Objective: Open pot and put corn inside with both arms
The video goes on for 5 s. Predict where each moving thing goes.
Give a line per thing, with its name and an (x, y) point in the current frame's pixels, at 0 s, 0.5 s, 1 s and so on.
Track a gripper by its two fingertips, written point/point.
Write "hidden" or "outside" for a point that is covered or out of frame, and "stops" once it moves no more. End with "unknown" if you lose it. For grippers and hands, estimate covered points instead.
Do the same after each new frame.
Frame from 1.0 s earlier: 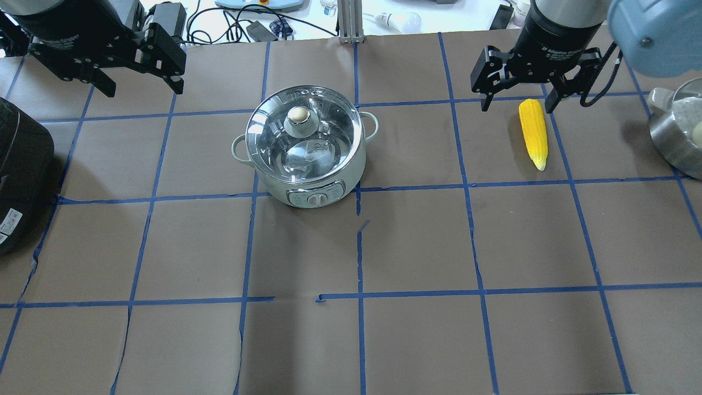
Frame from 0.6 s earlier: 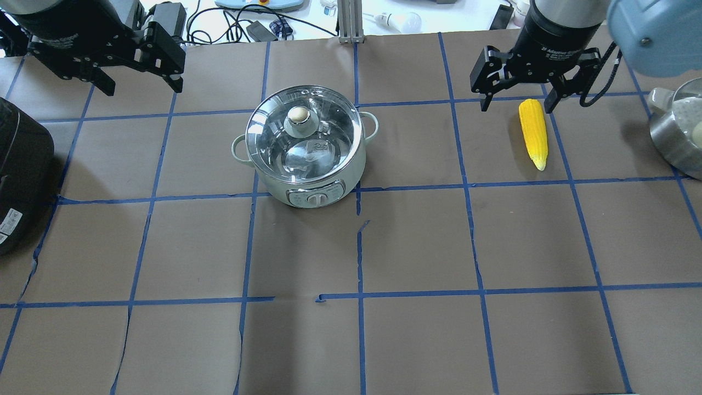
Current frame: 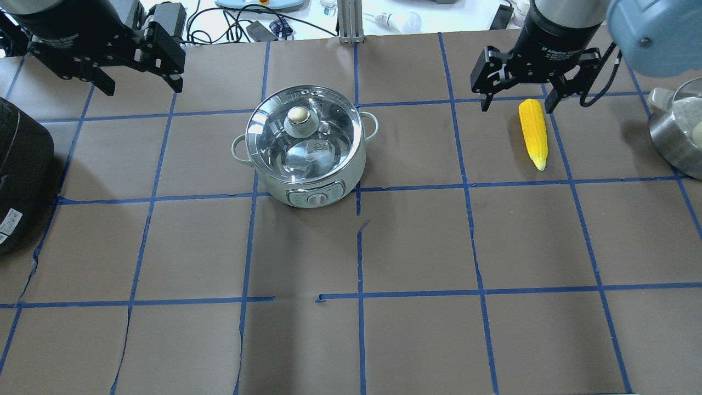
glass pot lid: (304, 134) (304, 134) (304, 134) (304, 134) (304, 134) (304, 134) (304, 134) (304, 134) (300, 125) (278, 108) (195, 112)
yellow corn cob: (533, 134) (533, 134) (533, 134) (533, 134) (533, 134) (533, 134) (533, 134) (533, 134) (533, 134) (533, 133) (536, 118)
robot's left gripper: (116, 90)/(178, 87) (119, 91)/(181, 87) (124, 93)/(185, 88) (147, 89)/(205, 82) (247, 93)/(295, 85) (277, 114)/(319, 109) (280, 117)/(320, 112) (284, 121)/(316, 117) (289, 119)/(311, 116) (265, 92)/(290, 89) (178, 95)/(204, 90)
robot's right gripper: (486, 106)/(545, 108) (486, 106)/(544, 108) (485, 106)/(544, 108) (486, 106)/(545, 108) (492, 106)/(552, 108) (505, 98)/(561, 102) (531, 104)/(580, 111) (528, 115)/(570, 122) (519, 133)/(557, 139) (519, 136)/(552, 142) (529, 124)/(546, 127)

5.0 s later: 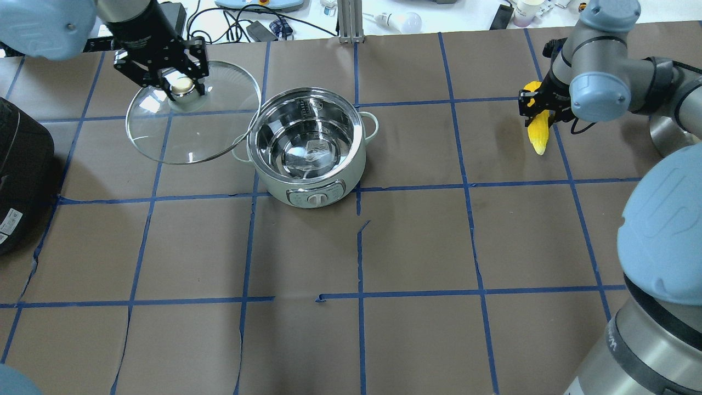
glass pot lid: (193, 112) (156, 133) (143, 169) (145, 181) (148, 184) (154, 189) stops
yellow corn cob: (536, 117) (514, 99) (379, 113) (316, 136) (304, 146) (308, 145) stops
robot's left gripper: (176, 96)/(202, 91) (118, 134)/(140, 130) (121, 164)/(142, 162) (130, 171)/(149, 168) (131, 174)/(151, 171) (130, 175)/(153, 172) (126, 160)/(154, 155) (141, 113)/(180, 105) (180, 101)/(228, 96) (160, 104)/(218, 99) (137, 101)/(199, 93)
robot's right gripper: (528, 123)/(545, 126) (465, 97)/(482, 99) (355, 110)/(370, 111) (303, 139)/(317, 141) (300, 145)/(314, 147) (293, 140)/(316, 143) (285, 125)/(327, 131) (337, 97)/(383, 101) (427, 86)/(478, 88) (467, 93)/(525, 95) (478, 89)/(538, 94)

